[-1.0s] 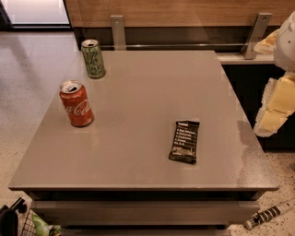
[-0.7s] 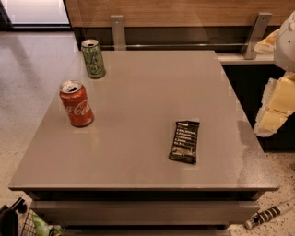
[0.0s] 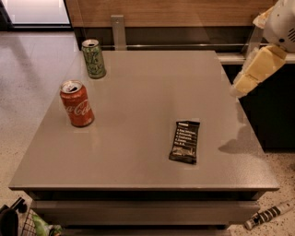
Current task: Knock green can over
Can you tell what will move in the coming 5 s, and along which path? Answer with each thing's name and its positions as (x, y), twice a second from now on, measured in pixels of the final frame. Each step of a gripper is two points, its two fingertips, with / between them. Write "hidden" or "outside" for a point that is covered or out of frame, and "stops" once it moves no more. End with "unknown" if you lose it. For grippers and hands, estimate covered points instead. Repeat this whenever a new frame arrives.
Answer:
robot gripper: (234, 94)/(254, 22) (195, 68)/(224, 8) (158, 53)/(188, 1) (152, 55)/(182, 6) (136, 64)/(164, 19) (109, 75)/(138, 35) (91, 82)/(120, 48) (86, 80)/(116, 49) (85, 75)/(115, 44) (83, 69)/(108, 44) (80, 64)/(101, 45)

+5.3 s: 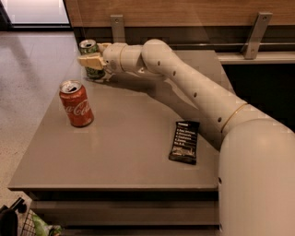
green soda can: (92, 59) (90, 60) (90, 60) (95, 51) (104, 39) (112, 44) (117, 53) (119, 63) (112, 78) stops
robot gripper: (79, 60)/(96, 45) (78, 61)/(93, 46) (77, 61)/(93, 46) (82, 52)/(95, 37) (90, 42)/(101, 28) (99, 48)/(108, 33) (104, 59)/(111, 43) (107, 71)/(113, 55) (101, 88)/(107, 70) (100, 90)/(106, 71) (100, 91)/(106, 72)

